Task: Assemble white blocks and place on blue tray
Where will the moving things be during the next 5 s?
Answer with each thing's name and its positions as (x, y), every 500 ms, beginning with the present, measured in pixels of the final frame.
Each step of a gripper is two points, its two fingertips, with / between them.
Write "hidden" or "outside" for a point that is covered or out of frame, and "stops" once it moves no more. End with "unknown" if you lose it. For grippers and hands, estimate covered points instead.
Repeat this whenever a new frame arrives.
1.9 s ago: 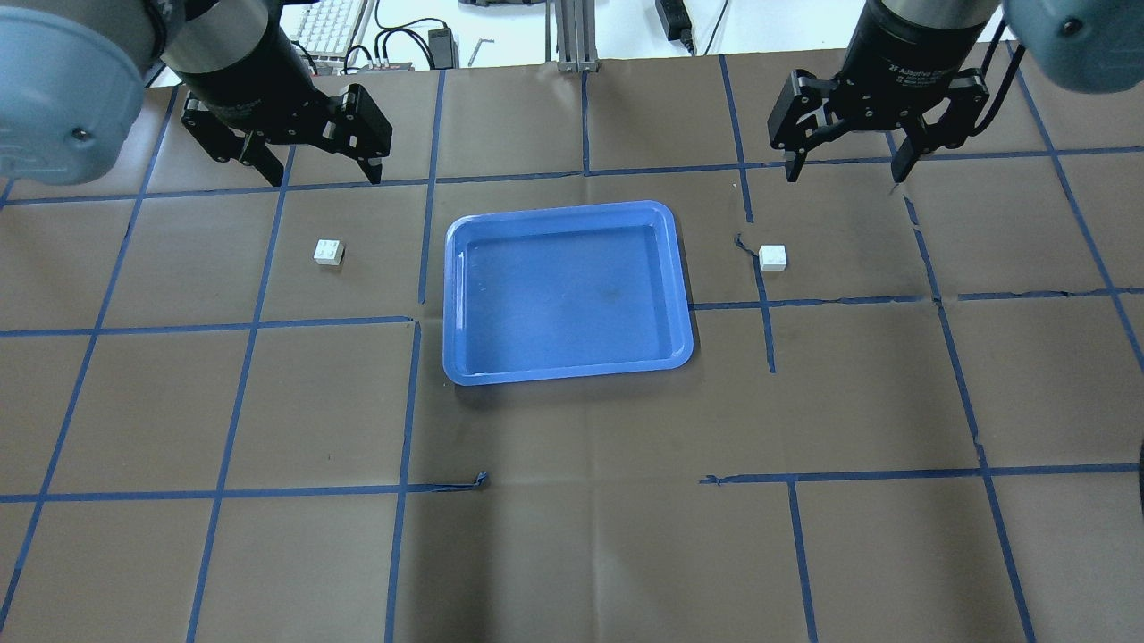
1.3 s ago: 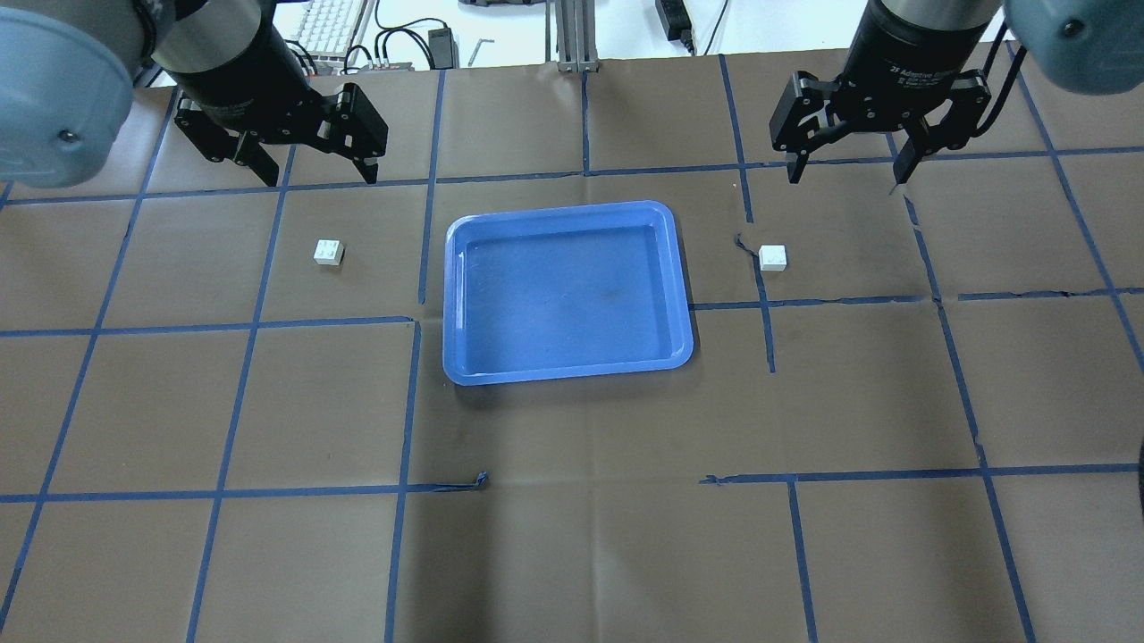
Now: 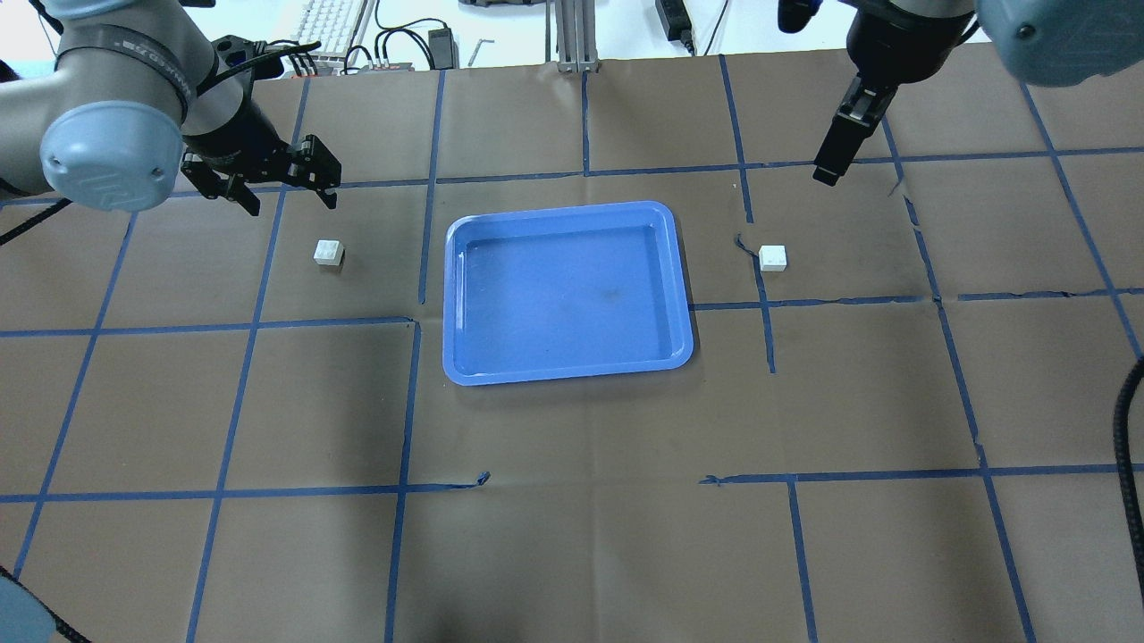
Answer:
white block: (329, 252) (329, 252) (327, 250) (326, 249) (367, 248) (433, 248) (481, 248) hidden hidden hidden hidden
white block: (772, 257) (772, 257) (772, 257) (772, 257) (772, 257) (772, 257) (772, 257) (772, 257) (774, 251) (780, 228) (753, 214)
robot's left gripper: (259, 211)/(330, 204) (285, 230)/(345, 226) (301, 250)/(355, 250) (318, 253)/(344, 254) (327, 236)/(346, 242) (423, 227)/(438, 241) (505, 249)/(514, 268) (545, 282)/(549, 302) (554, 281)/(557, 302) (551, 272)/(559, 312) (534, 235)/(547, 293)
robot's right gripper: (823, 179)/(862, 119) (858, 167)/(862, 103) (842, 176)/(831, 119) (812, 204)/(796, 153) (796, 248)/(779, 199) (796, 277)/(780, 229) (786, 283)/(772, 238) (781, 275)/(771, 241) (778, 262)/(773, 243) (787, 230)/(783, 211) (773, 213)/(770, 192)

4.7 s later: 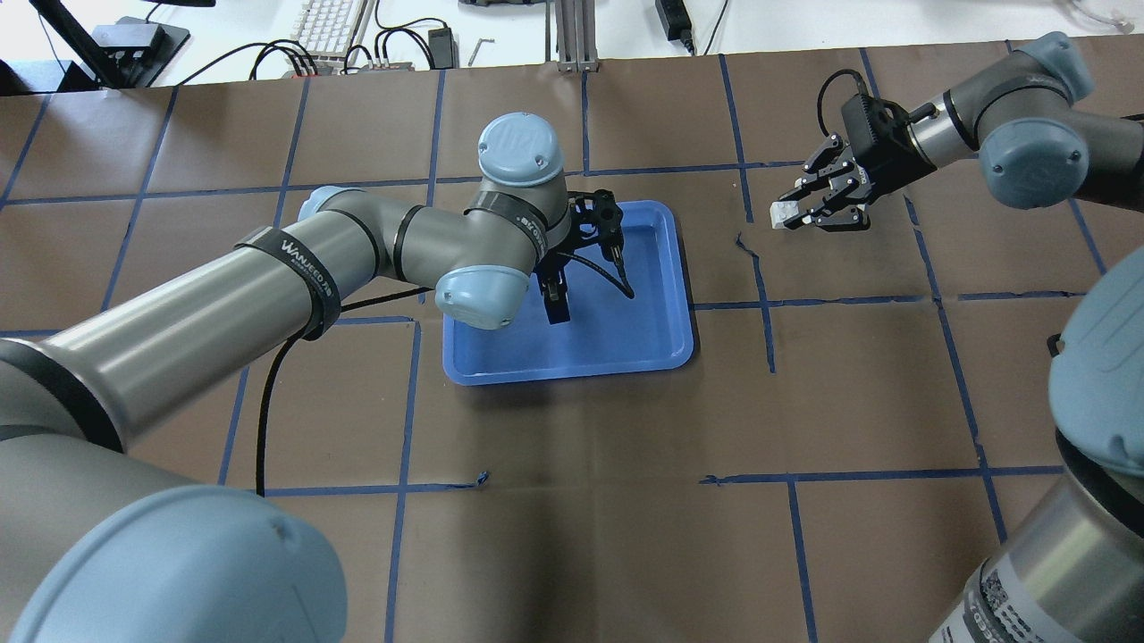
white block: (783, 214) (731, 213) (666, 220) (609, 250) (588, 278) (580, 291) stops
robot's left gripper: (547, 253)/(557, 307) (513, 219)/(528, 281) (413, 217)/(446, 282) (316, 225)/(389, 267) (284, 234)/(378, 239) (277, 229)/(370, 223) (269, 227)/(363, 220) stops
robot's right gripper: (787, 217)/(783, 196) (752, 219)/(748, 198) (666, 231)/(665, 209) (603, 261)/(602, 240) (590, 289)/(589, 269) (582, 304)/(581, 284) stops

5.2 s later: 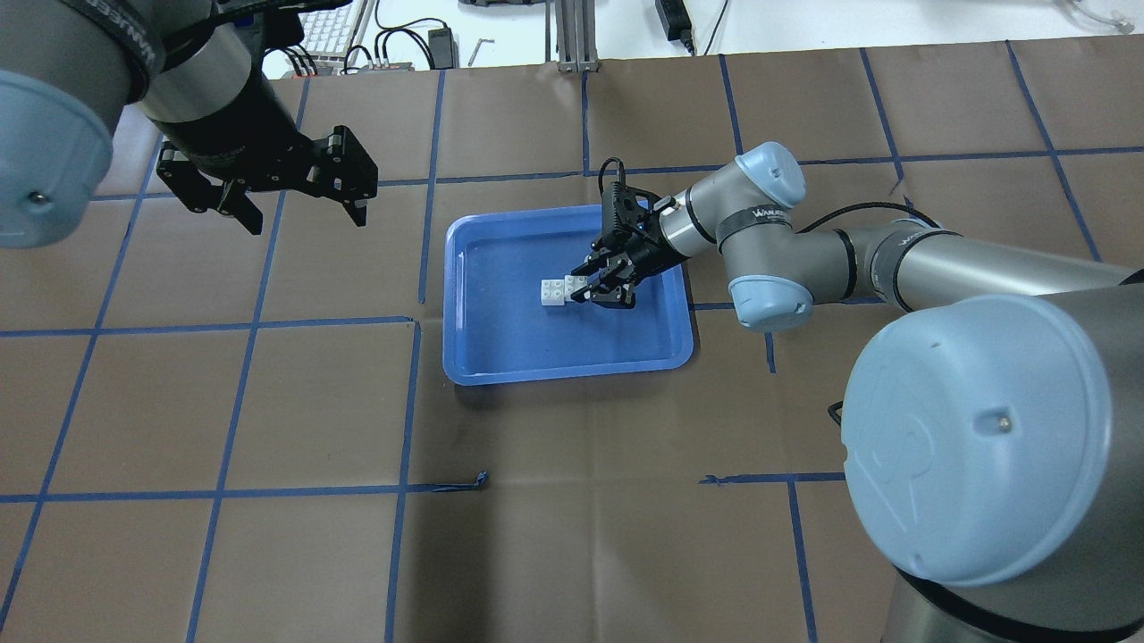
robot's right gripper: (577, 297)/(577, 278) (577, 299)/(577, 280) (577, 301)/(577, 282) (578, 306)/(579, 274) (581, 304)/(585, 257) (595, 282)/(602, 231) (636, 252)/(649, 201) (678, 225)/(711, 180) (724, 211)/(789, 181) (789, 200)/(877, 185) (806, 202)/(905, 196)

